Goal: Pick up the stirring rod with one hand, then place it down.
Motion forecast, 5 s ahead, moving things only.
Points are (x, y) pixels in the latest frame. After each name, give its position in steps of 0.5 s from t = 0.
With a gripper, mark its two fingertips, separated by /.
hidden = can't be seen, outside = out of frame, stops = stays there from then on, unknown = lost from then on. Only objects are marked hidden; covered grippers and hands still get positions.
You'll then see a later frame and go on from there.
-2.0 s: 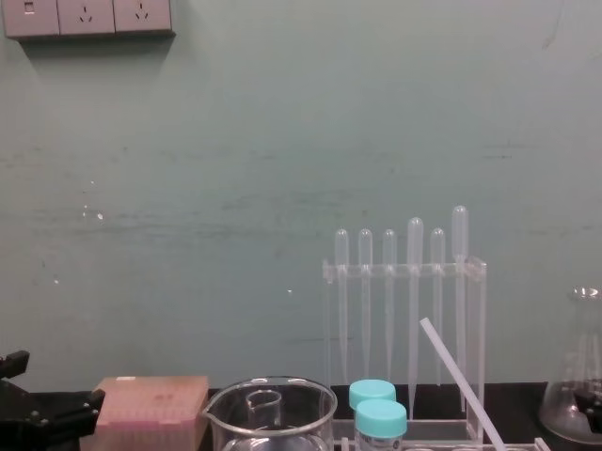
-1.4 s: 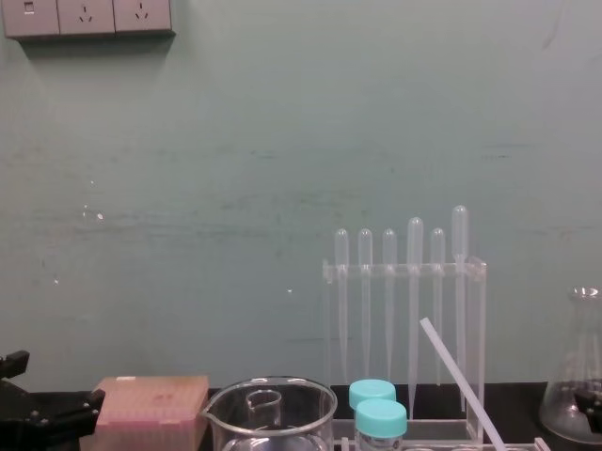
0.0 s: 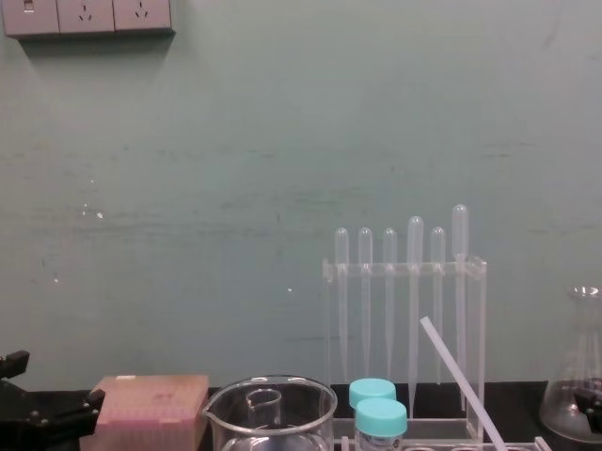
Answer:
white stirring rod: (494, 436) (494, 436) (494, 436) (494, 436) (494, 436) (494, 436) (494, 436) (496, 435) (498, 419) (502, 341) (505, 264)
right black gripper: (578, 398)/(600, 357) (560, 376)/(592, 331) (474, 311)/(538, 257) (420, 344)/(472, 314) (415, 375)/(464, 355) (413, 386)/(459, 371) (421, 382)/(452, 372) (434, 378)/(446, 375) (441, 360)/(451, 357) (457, 279)/(468, 274) (473, 198)/(485, 191)

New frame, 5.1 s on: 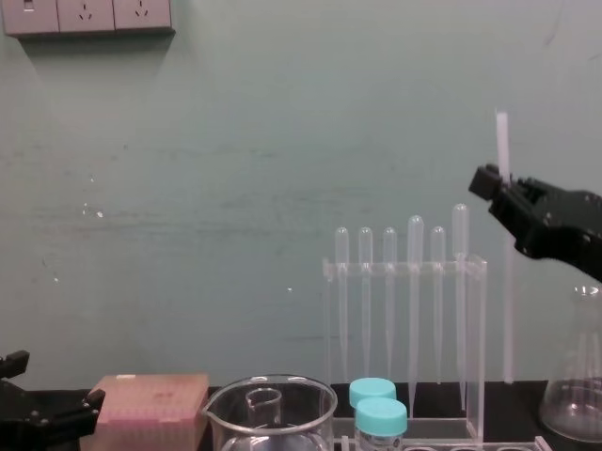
white stirring rod: (506, 248) (508, 258) (507, 254) (507, 254) (507, 254) (507, 254) (507, 254) (507, 254) (513, 253) (522, 301) (510, 350)
right black gripper: (476, 181)/(488, 175) (476, 192)/(488, 185) (475, 188)/(487, 182) (475, 187)/(487, 180) (475, 187)/(487, 180) (475, 187)/(487, 180) (475, 187)/(487, 180) (475, 187)/(487, 180) (479, 185)/(491, 179) (477, 229)/(489, 223) (461, 282)/(472, 276)

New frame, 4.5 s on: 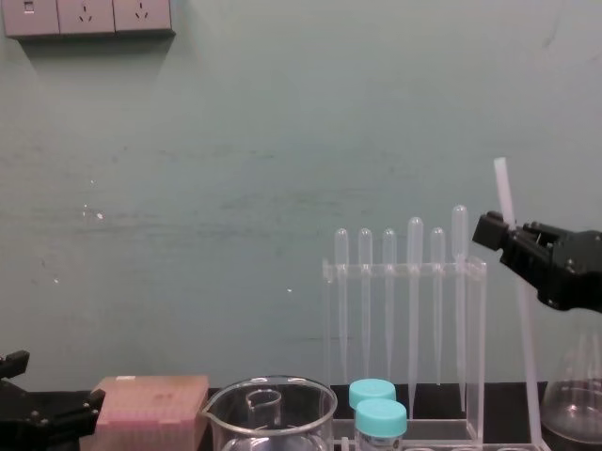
white stirring rod: (522, 301) (510, 350) (499, 399) (494, 422) (493, 428) (493, 433) stops
right black gripper: (477, 229)/(489, 223) (461, 282)/(472, 276) (446, 336)/(455, 329) (435, 360)/(449, 348) (427, 365)/(449, 344) (420, 358)/(451, 329) (418, 304)/(462, 266) (507, 292)/(569, 260) (537, 317)/(597, 284) (547, 348)/(600, 312) (557, 379)/(600, 340)

